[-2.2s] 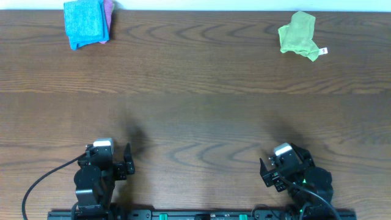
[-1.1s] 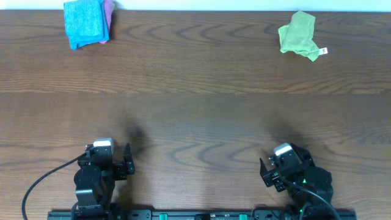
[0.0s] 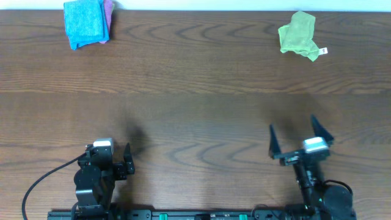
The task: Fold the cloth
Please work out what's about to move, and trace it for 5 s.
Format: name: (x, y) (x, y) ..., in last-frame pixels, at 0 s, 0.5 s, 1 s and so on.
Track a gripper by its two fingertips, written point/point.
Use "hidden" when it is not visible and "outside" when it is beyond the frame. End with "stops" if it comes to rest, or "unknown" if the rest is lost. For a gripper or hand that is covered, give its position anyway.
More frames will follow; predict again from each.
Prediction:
green cloth: (299, 37) (299, 37) (299, 37) (299, 37) (299, 37) (299, 37) (299, 36) (296, 35) (265, 28) (225, 45) (209, 59)
robot's right gripper: (272, 125)/(310, 115) (300, 99)/(333, 108) (317, 33)/(347, 44) (302, 29)/(325, 38) (299, 21)/(316, 35) (295, 32)/(309, 47) (297, 38)/(309, 53) (299, 44)/(299, 44) (279, 8)/(279, 8) (230, 25)/(230, 25) (196, 50)/(196, 50)

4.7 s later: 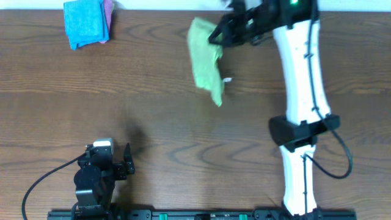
green cloth: (206, 59) (211, 59) (234, 86) (224, 98) (178, 91) (227, 103) stops
robot's left gripper: (97, 147)/(128, 146) (97, 147)/(128, 146) (97, 147)/(128, 146) (97, 147)/(128, 146) (97, 147)/(128, 146) (97, 147)/(128, 146) (97, 147)/(128, 146) (97, 147)/(128, 145) (96, 128)/(127, 128) (115, 99)/(145, 110) (170, 64)/(194, 75)
robot's right gripper: (207, 44)/(207, 44) (222, 47)/(222, 47) (257, 65)/(257, 65) (232, 77)/(232, 77) (190, 70)/(190, 70) (238, 69)/(270, 64) (236, 91)/(236, 91) (232, 97)/(232, 97) (238, 96)/(266, 90) (249, 111)/(281, 103) (255, 110)/(285, 110)

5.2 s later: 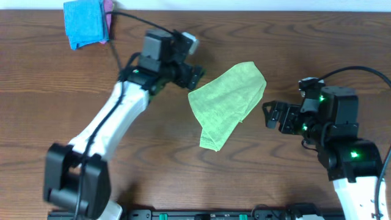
green cloth: (227, 103) (227, 103) (227, 103) (227, 102) (216, 100) (206, 98) (206, 98) (206, 98) (202, 99) (196, 101) (191, 102)
robot's left gripper: (184, 60)/(205, 72) (199, 86)/(200, 86) (199, 96)/(199, 97) (195, 97)/(196, 97) (180, 88)/(181, 88) (173, 91)/(173, 92) (173, 92)/(173, 92) (173, 92)/(174, 92) (171, 92)/(171, 92) (144, 91)/(145, 91) (140, 91)/(141, 91)
robot's right gripper: (264, 105)/(294, 109) (271, 107)/(295, 112) (271, 110)/(294, 115) (269, 112)/(291, 117) (268, 116)/(269, 116) (219, 119)/(219, 119) (220, 116)/(220, 116) (219, 111)/(219, 111) (225, 117)/(225, 117) (256, 117)/(256, 117) (254, 91)/(254, 91)

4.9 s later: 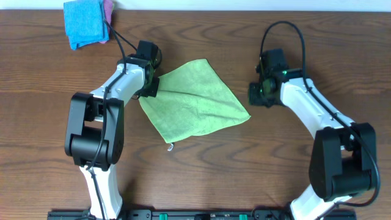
robot's left gripper: (142, 90)/(142, 91) (143, 64)/(144, 64) (151, 94)/(151, 94) (155, 98)/(155, 98) (158, 90)/(158, 90) (159, 80)/(160, 80) (160, 74)/(160, 74) (155, 76)/(155, 76) (148, 112)/(149, 112) (135, 121)/(153, 116) (135, 113)/(152, 111)
robot's right gripper: (257, 99)/(257, 99) (228, 84)/(228, 84) (237, 105)/(237, 105) (236, 119)/(236, 119) (233, 124)/(233, 124) (217, 138)/(217, 138) (226, 139)/(226, 139) (218, 91)/(218, 91) (222, 85)/(222, 85) (229, 76)/(257, 71) (288, 86)/(328, 83)

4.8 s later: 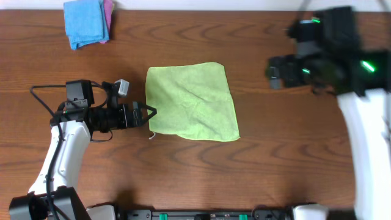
robot's left gripper: (138, 114)/(155, 111) (140, 127)/(156, 122) (147, 122)/(159, 118) (163, 126)/(173, 122) (169, 137)/(175, 128) (167, 146)/(175, 136) (163, 154)/(171, 147) (163, 153)/(171, 147) (168, 152)/(175, 148) (168, 152)/(169, 152) (166, 150)/(166, 150)
robot's right gripper: (268, 72)/(304, 67) (280, 100)/(317, 97) (275, 101)/(310, 96) (273, 102)/(307, 97) (272, 105)/(306, 99) (272, 105)/(306, 98) (272, 104)/(306, 98) (267, 100)/(296, 95) (261, 100)/(288, 95) (263, 100)/(287, 94) (251, 124)/(266, 123)

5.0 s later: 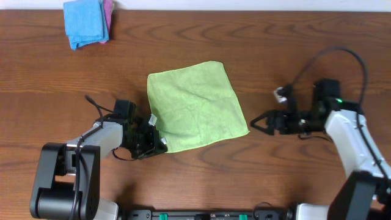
green cloth: (195, 107) (195, 107) (195, 107) (195, 107) (195, 107) (194, 99) (191, 93) (191, 88) (193, 82) stops
robot's left gripper: (166, 150)/(166, 150) (166, 150)/(166, 150) (166, 150)/(166, 150) (166, 150)/(166, 150) (166, 150)/(166, 150) (163, 131)/(164, 131) (157, 116)/(157, 116) (150, 101)/(150, 101) (150, 72)/(151, 72) (146, 72)/(147, 72) (146, 89)/(147, 88)
robot's right gripper: (251, 124)/(266, 123) (251, 125)/(261, 131) (235, 126)/(243, 131) (239, 130)/(244, 134) (243, 133)/(243, 133) (244, 126)/(244, 126) (227, 100)/(227, 100) (223, 78)/(223, 78) (218, 56)/(218, 56) (218, 54)/(218, 54) (220, 69)/(220, 69)

